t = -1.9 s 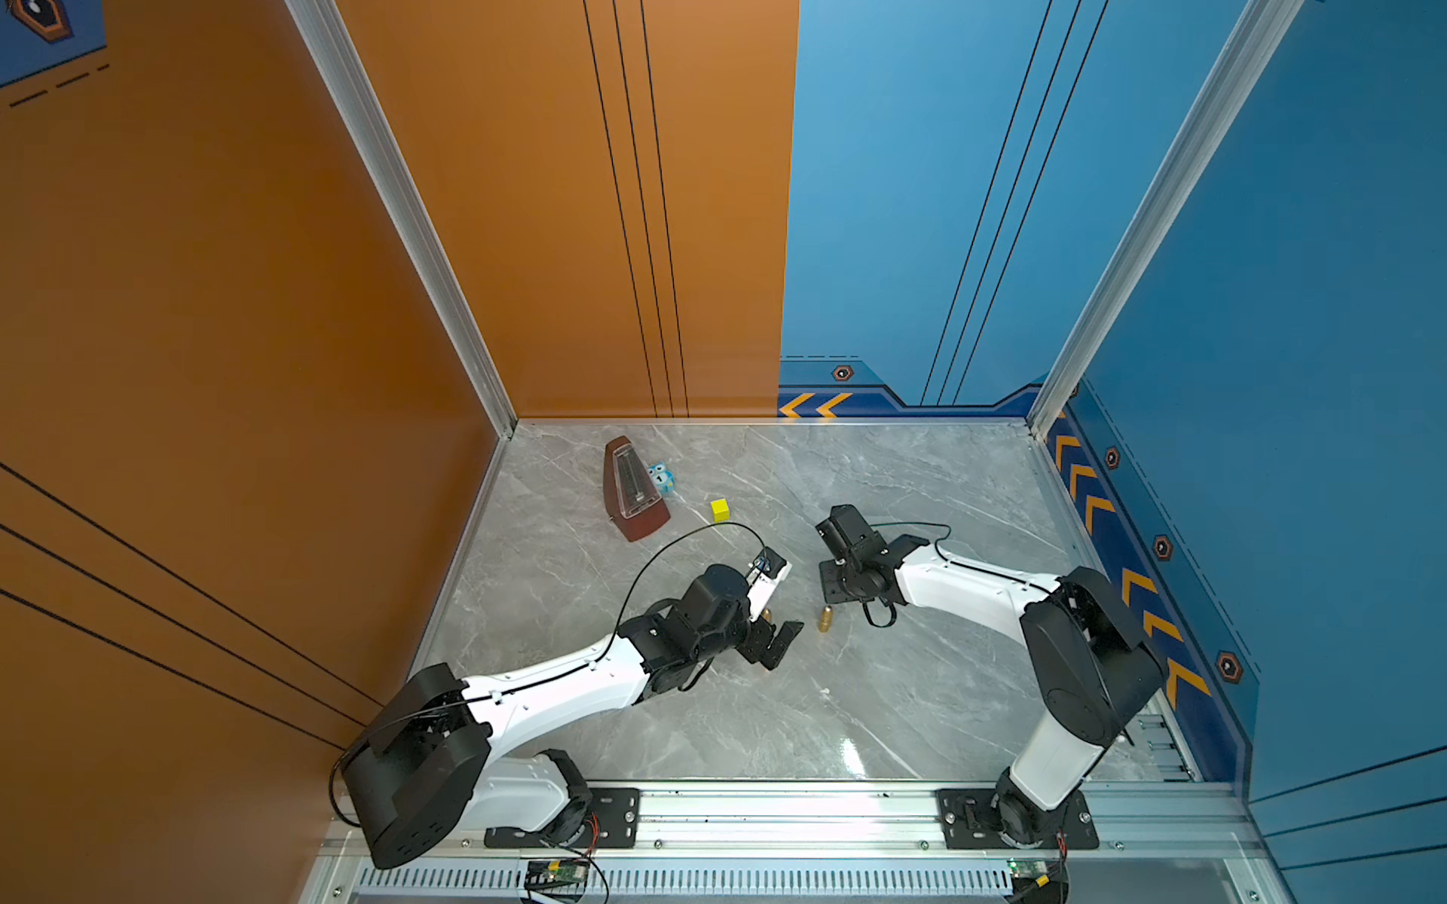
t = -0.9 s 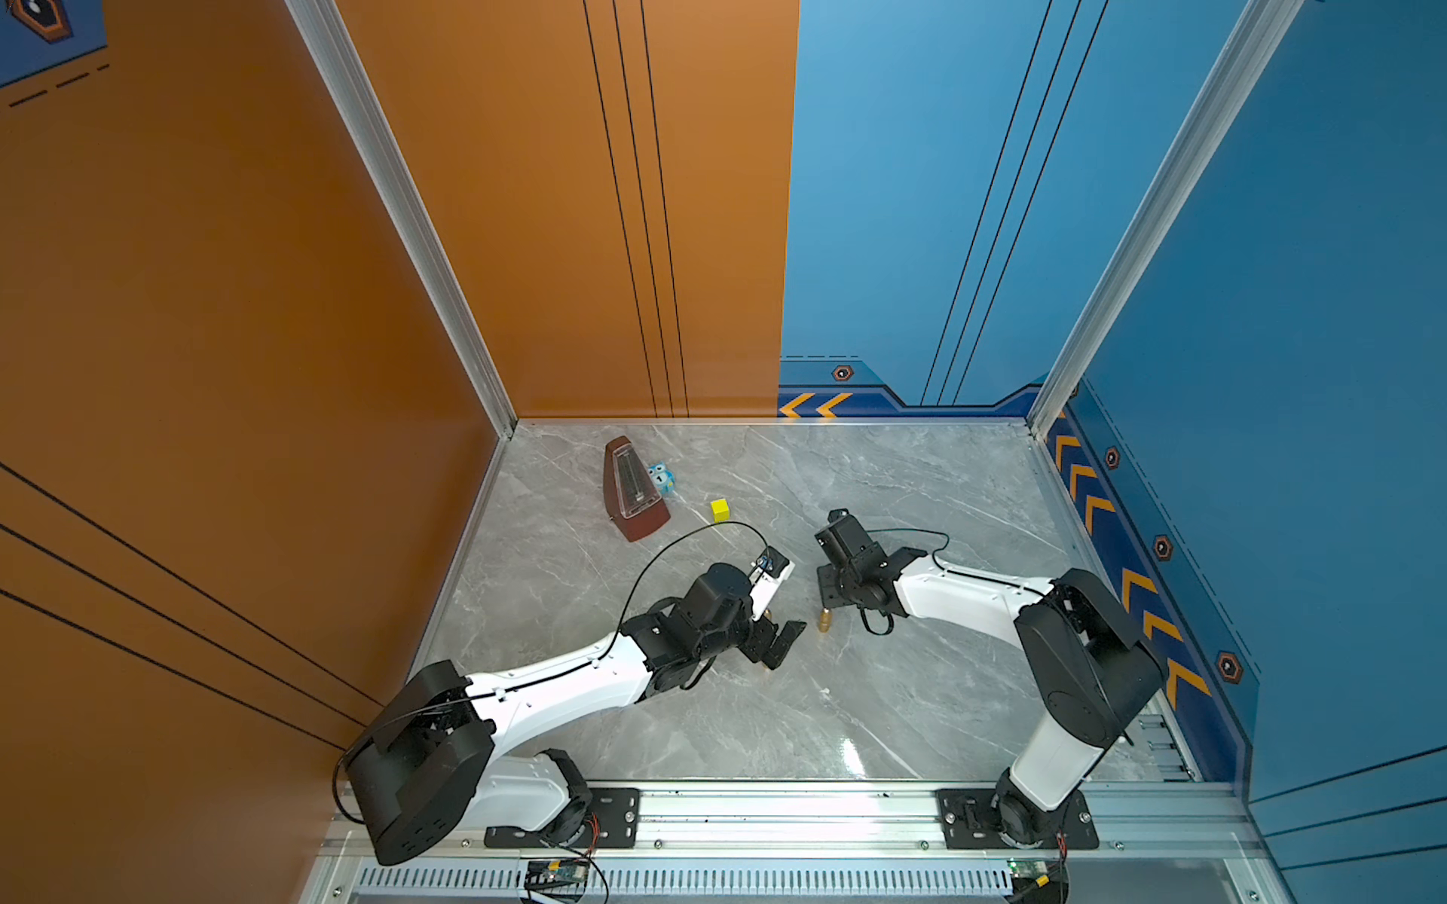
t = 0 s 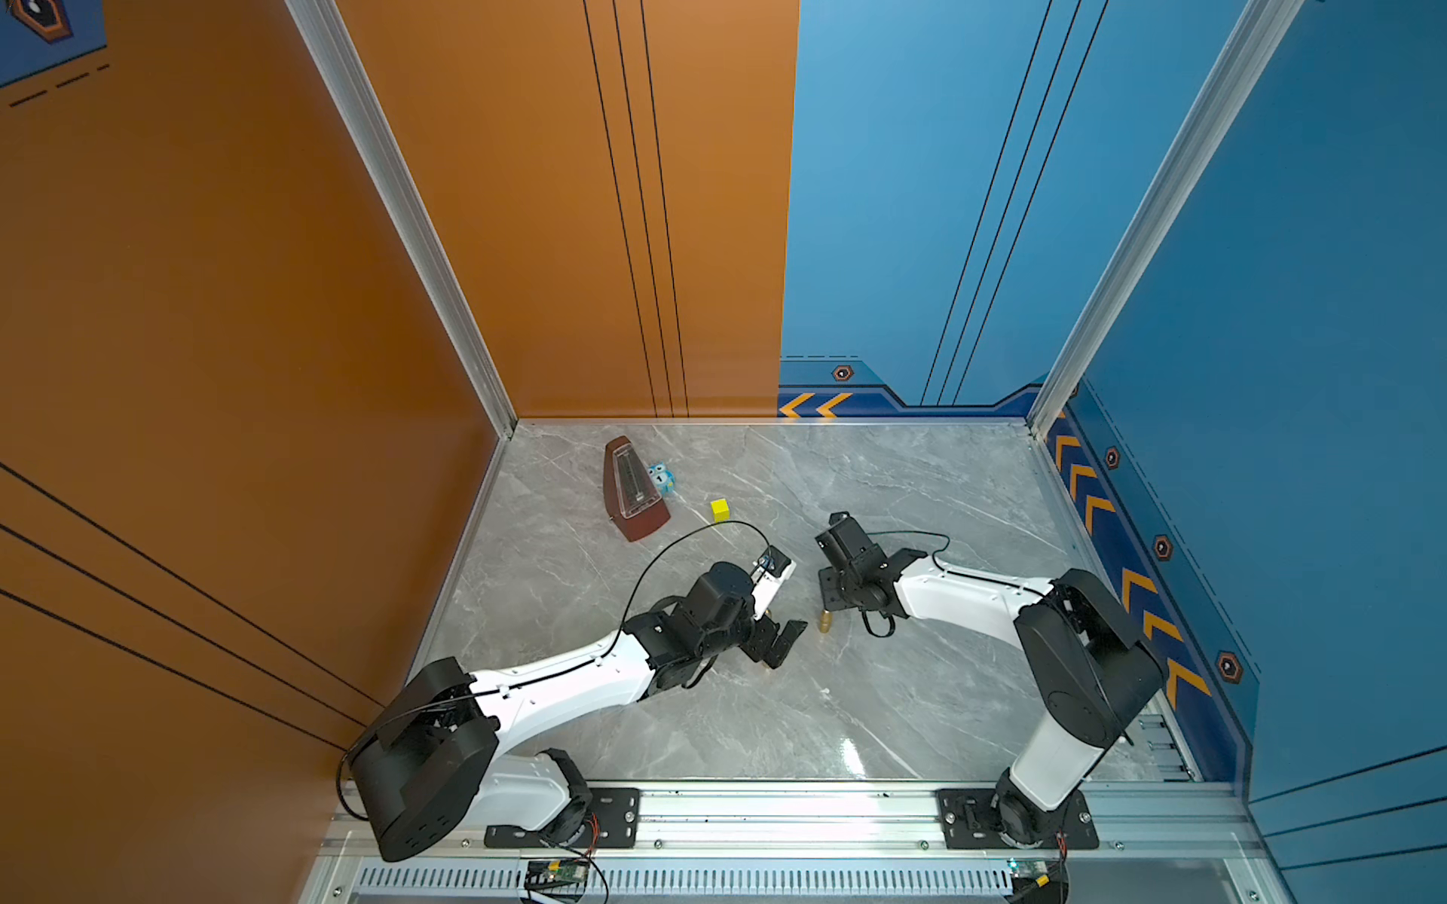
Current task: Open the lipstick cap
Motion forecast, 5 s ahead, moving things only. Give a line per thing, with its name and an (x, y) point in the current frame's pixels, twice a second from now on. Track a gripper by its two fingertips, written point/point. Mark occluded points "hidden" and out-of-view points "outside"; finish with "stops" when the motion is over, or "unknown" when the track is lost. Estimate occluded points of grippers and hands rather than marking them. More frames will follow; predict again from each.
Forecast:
gold lipstick cap: (825, 612) (825, 612) (825, 612) hidden hidden hidden hidden (848, 588) (839, 599) stops
gold lipstick base: (825, 619) (825, 619) (825, 619) hidden hidden hidden hidden (841, 592) (832, 606) stops
robot's left gripper: (761, 587)/(804, 626) (763, 583)/(808, 621) (748, 572)/(801, 595) (757, 561)/(812, 570) (758, 557)/(814, 564) (760, 552)/(816, 558) (740, 544)/(797, 556) (756, 586)/(801, 625) (802, 603)/(826, 637) (827, 611)/(838, 629) (832, 613)/(838, 623)
robot's right gripper: (832, 586)/(847, 583) (834, 576)/(854, 573) (837, 588)/(870, 586) (810, 616)/(844, 614) (816, 615)/(839, 615) (822, 618)/(834, 618) (832, 603)/(842, 604) (845, 584)/(854, 585) (836, 598)/(844, 599) stops

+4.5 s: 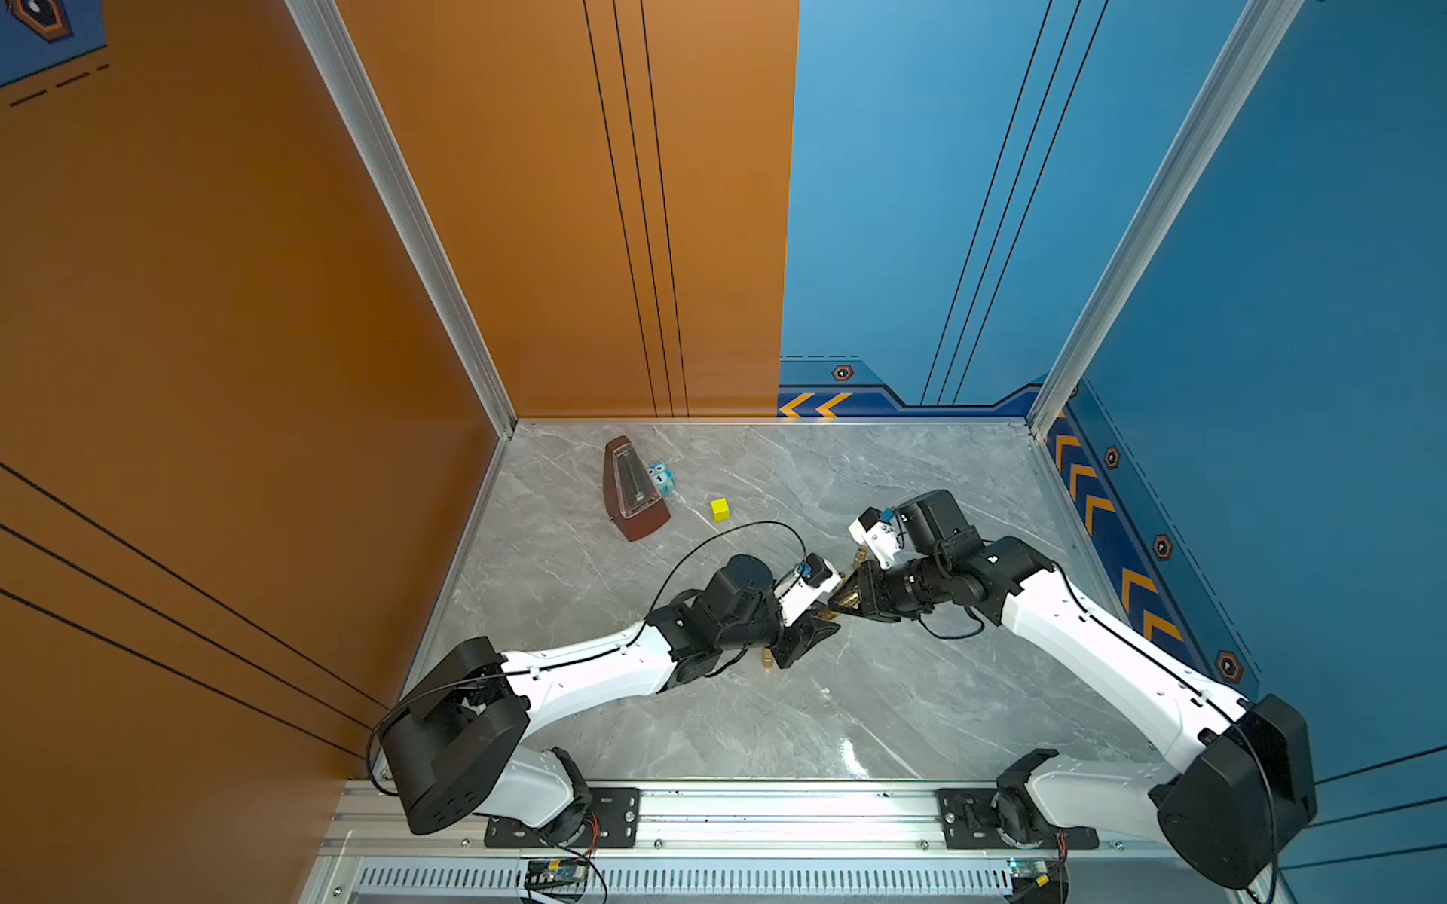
gold lipstick cap: (837, 601) (837, 601) (836, 601) (835, 600) (837, 597) (843, 593) (852, 578) (860, 570) (866, 603) hidden hidden
gold lipstick base: (828, 608) (829, 609) (829, 610) (828, 609) (829, 606) (834, 603) (827, 610) (819, 614) (801, 609) (792, 605) (788, 602)
robot's left gripper: (827, 611)/(838, 629) (832, 613)/(838, 623) (823, 616)/(829, 626) (823, 615)/(829, 625) (822, 612)/(829, 622) (827, 607)/(834, 616) (825, 607)/(832, 617) (810, 624)/(816, 634) (790, 618)/(797, 627) (784, 613)/(791, 622) (779, 612)/(787, 620)
robot's right gripper: (830, 606)/(838, 608) (830, 605)/(837, 607) (830, 595)/(849, 598) (829, 594)/(836, 595) (831, 590)/(838, 592) (837, 583)/(844, 585) (836, 584)/(843, 586) (854, 569)/(861, 571) (863, 608)/(872, 608) (848, 626)/(858, 625) (837, 626)/(846, 624)

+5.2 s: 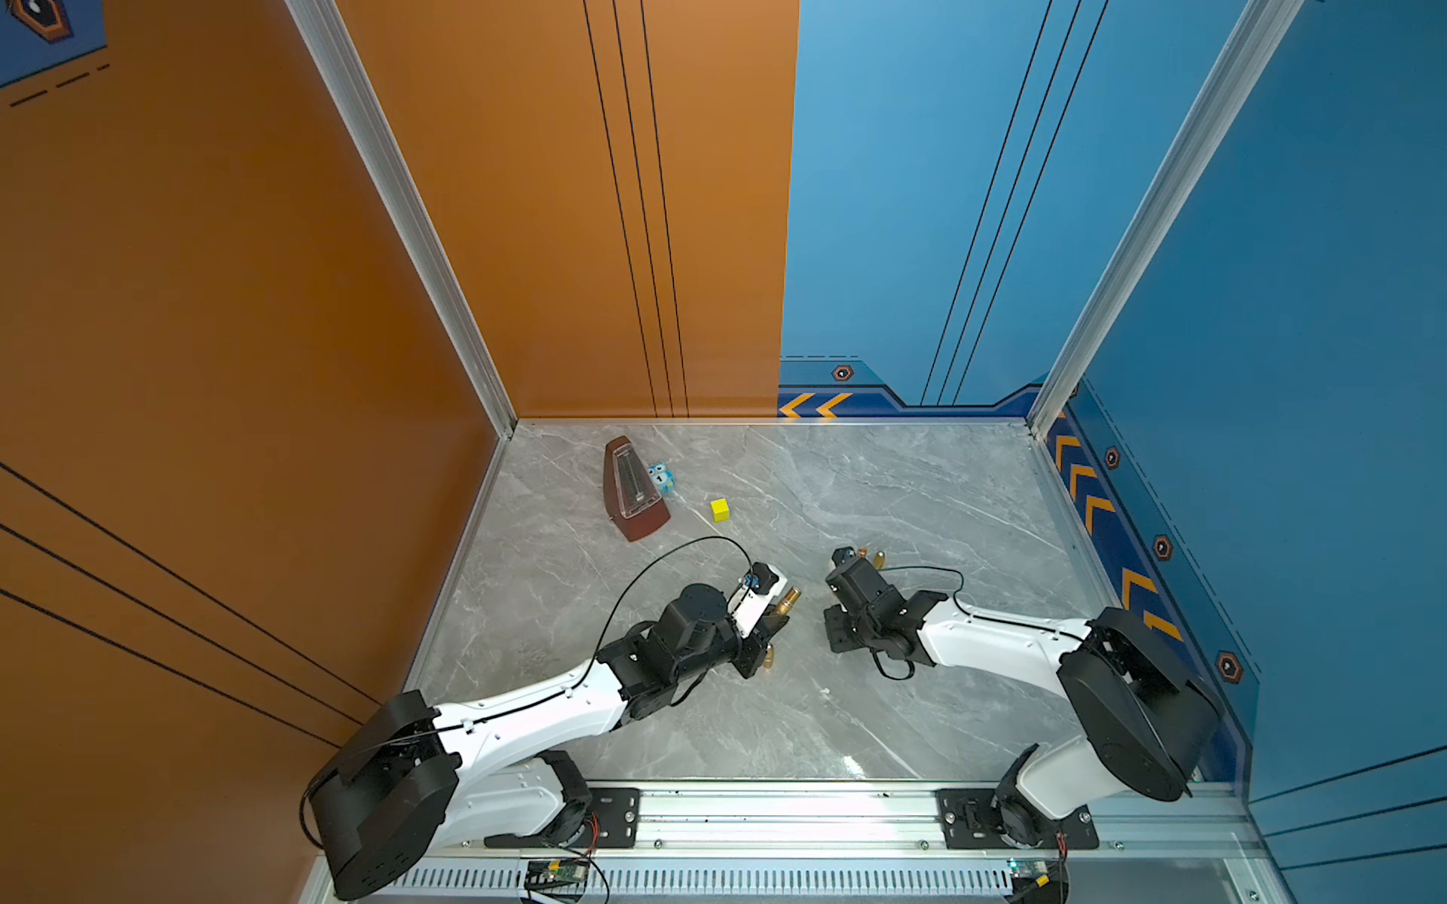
robot's left gripper: (778, 611)/(786, 619) (778, 610)/(785, 619) (775, 612)/(783, 621) (773, 609)/(781, 617) (781, 612)/(788, 621) (793, 609)/(800, 617) (800, 610)/(807, 619) (803, 609)/(810, 618) (803, 607)/(810, 616) (772, 594)/(804, 629) (739, 604)/(781, 645)
robot's right gripper: (834, 624)/(843, 622) (830, 619)/(839, 617) (825, 622)/(843, 618) (825, 614)/(856, 607) (845, 602)/(879, 601) (820, 600)/(848, 605) (803, 601)/(821, 605) (798, 606)/(805, 607) (800, 602)/(807, 604) (827, 589)/(836, 590) (819, 613)/(829, 610)

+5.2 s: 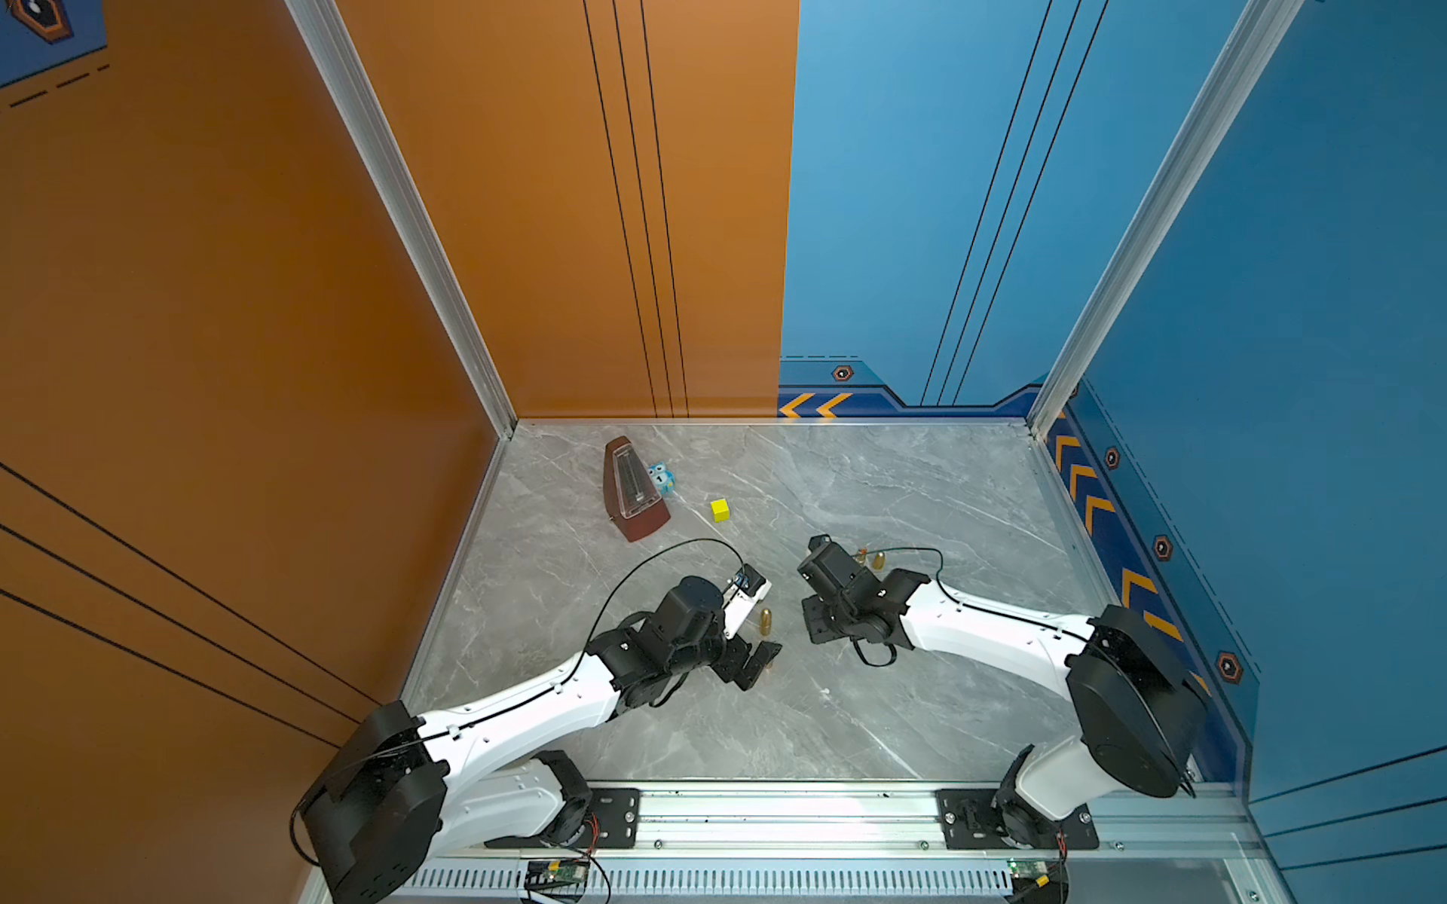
robot's left gripper: (737, 607)/(778, 648) (735, 606)/(776, 647) (735, 606)/(776, 647) (735, 606)/(776, 647) (735, 606)/(776, 647) (728, 596)/(772, 635) (692, 582)/(742, 612) (683, 582)/(733, 608) stops
robot's right gripper: (815, 615)/(825, 613) (807, 615)/(817, 613) (805, 614)/(815, 612) (804, 619)/(818, 615) (800, 621)/(820, 614) (798, 612)/(826, 603) (765, 581)/(799, 573) (750, 584)/(779, 578) (753, 588)/(770, 585) (754, 586)/(763, 584) (756, 574)/(766, 572)

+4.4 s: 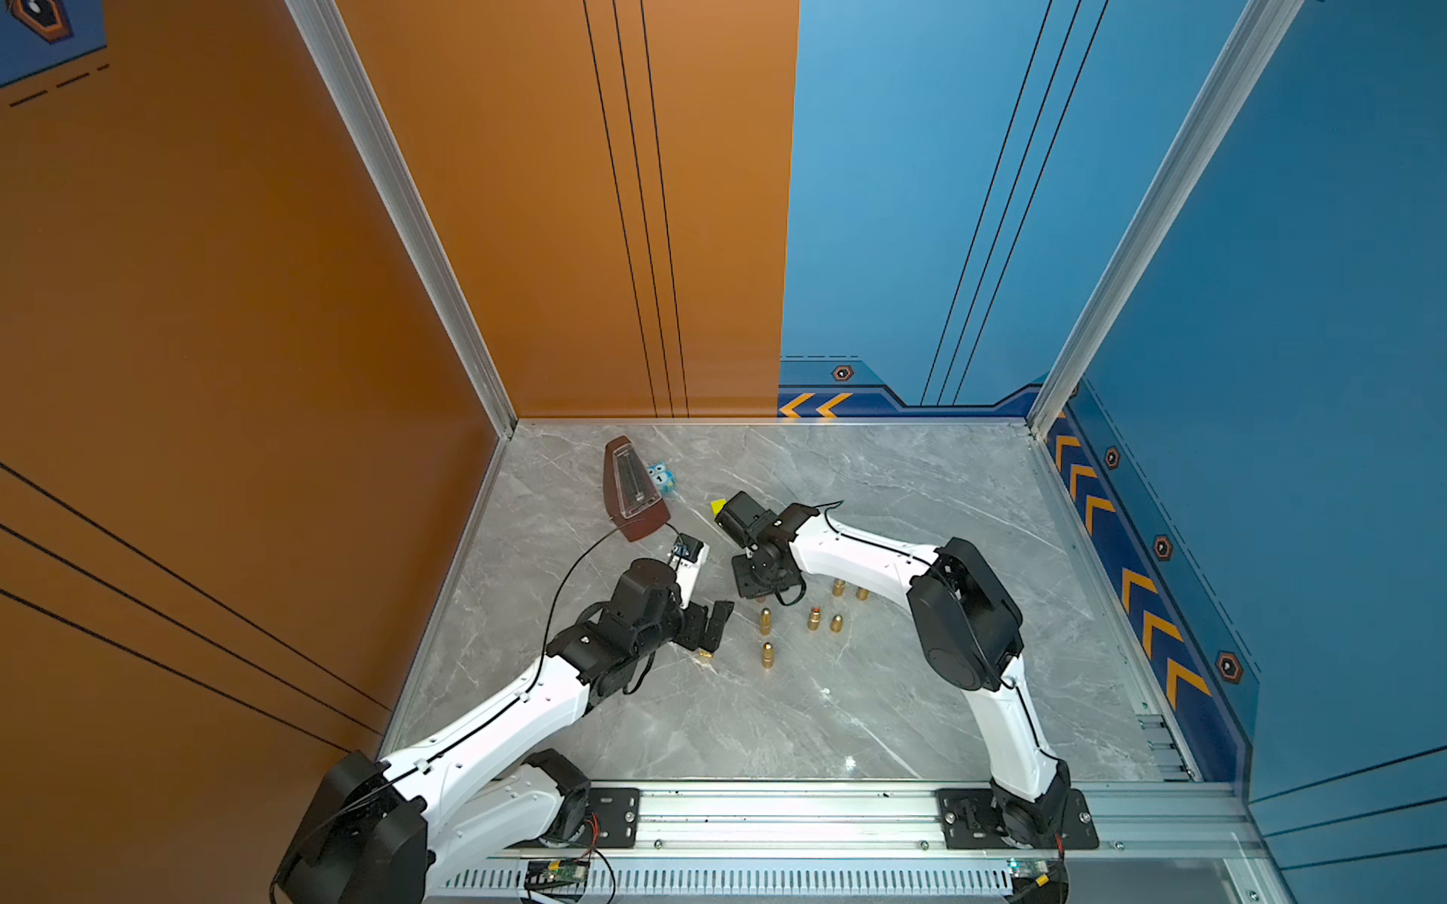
gold lipstick cap: hidden hidden hidden hidden (807, 599) (807, 599) (808, 597) (812, 590) (812, 592) (831, 582) hidden
robot's left gripper: (680, 583)/(731, 606) (680, 582)/(730, 605) (686, 580)/(735, 606) (734, 591)/(773, 631) (784, 611)/(804, 639) (804, 607)/(815, 623) (808, 608)/(815, 617) (804, 606)/(811, 615) (802, 607)/(809, 616) stops
robot's right gripper: (754, 586)/(763, 584) (754, 581)/(764, 578) (770, 559)/(780, 557) (807, 587)/(816, 587) (801, 597)/(809, 597) (797, 596)/(805, 597) (796, 595)/(804, 596) (803, 581)/(818, 584) (806, 587)/(813, 588) (828, 573)/(834, 574) (866, 610)/(874, 610)

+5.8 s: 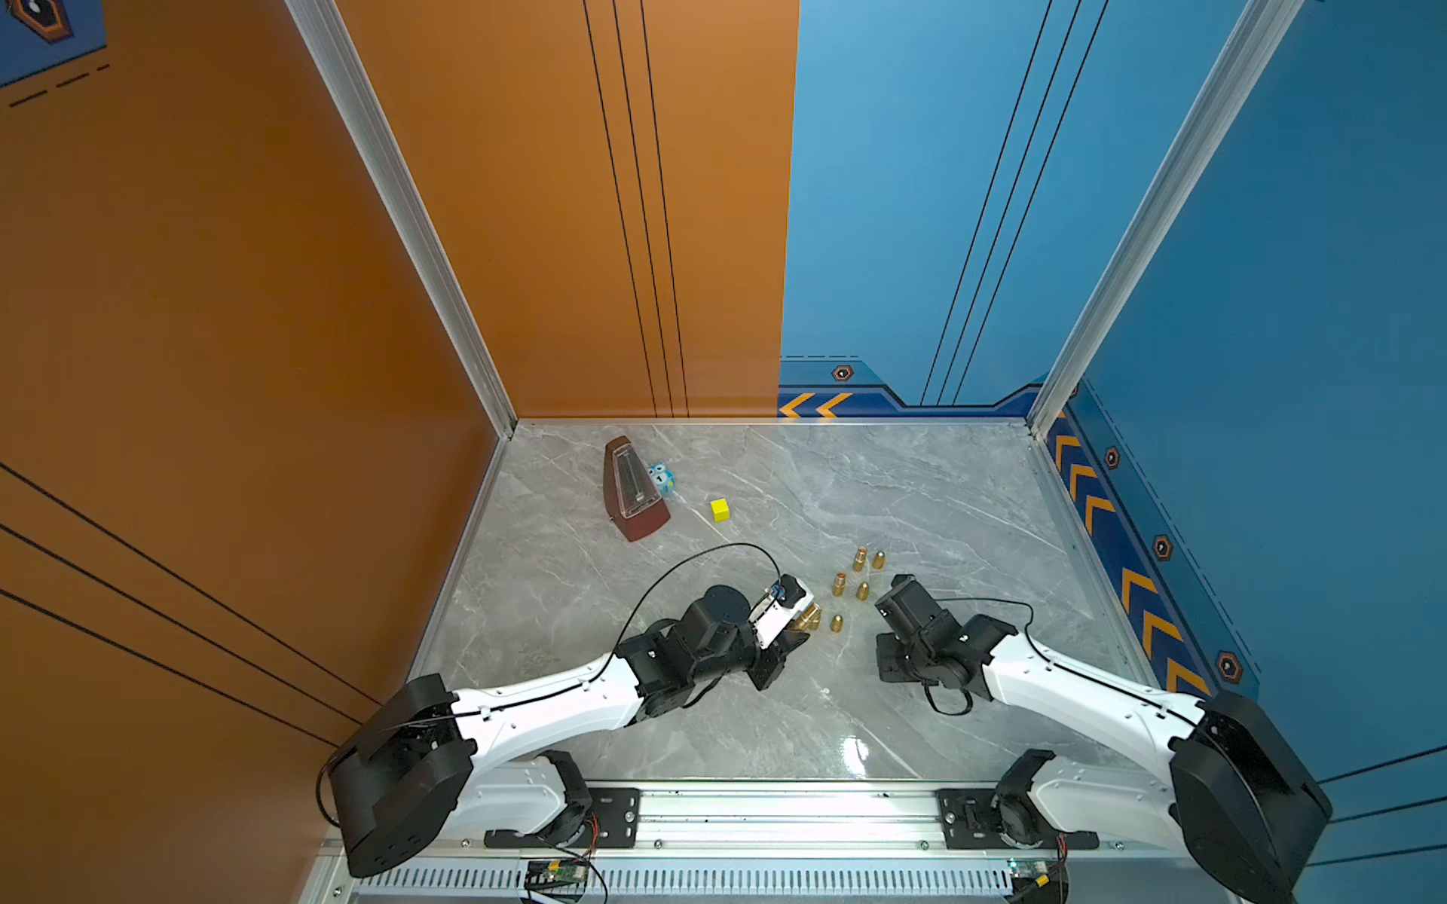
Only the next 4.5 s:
robot's left gripper: (800, 628)/(807, 637) (799, 626)/(806, 636) (798, 622)/(805, 632) (798, 620)/(805, 630) (800, 617)/(808, 626) (805, 613)/(812, 622) (807, 614)/(814, 624) (808, 612)/(815, 621) (784, 601)/(817, 644) (770, 607)/(809, 656)
robot's right gripper: (886, 657)/(896, 657) (876, 656)/(886, 656) (871, 661)/(888, 660) (864, 638)/(897, 638) (840, 608)/(867, 609) (805, 609)/(823, 610) (797, 611)/(806, 611) (800, 607)/(807, 607) (829, 606)/(838, 604) (842, 644)/(852, 640)

